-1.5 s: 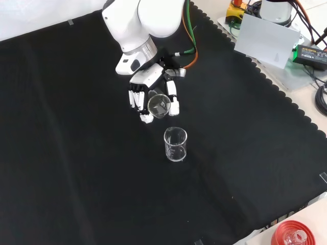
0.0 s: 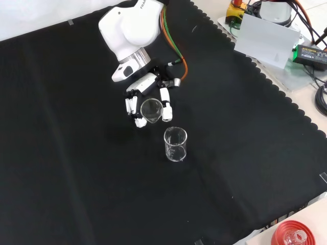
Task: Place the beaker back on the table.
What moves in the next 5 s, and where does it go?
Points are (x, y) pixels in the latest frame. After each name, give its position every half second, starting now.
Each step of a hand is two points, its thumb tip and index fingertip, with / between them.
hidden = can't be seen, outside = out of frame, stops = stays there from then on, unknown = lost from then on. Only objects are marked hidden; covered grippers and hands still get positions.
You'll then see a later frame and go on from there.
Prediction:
clear glass beaker: (152, 110) (151, 113) (152, 115) (152, 117) (152, 118) (151, 118) (151, 119) stops
white and black robot hand: (167, 119)/(144, 124) (166, 121)/(143, 126) (166, 124)/(143, 128) (167, 125)/(144, 129) (166, 125)/(144, 130) (166, 125)/(143, 130) (166, 127)/(143, 131) (166, 128)/(144, 132) stops

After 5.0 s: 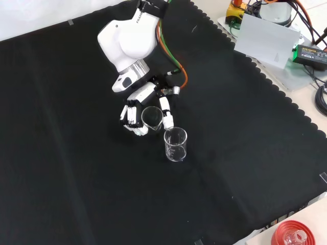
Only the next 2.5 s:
white and black robot hand: (169, 127)/(145, 132) (169, 125)/(139, 131) (169, 124)/(136, 130) (169, 121)/(135, 128) (171, 115)/(136, 122) (174, 106)/(138, 111)

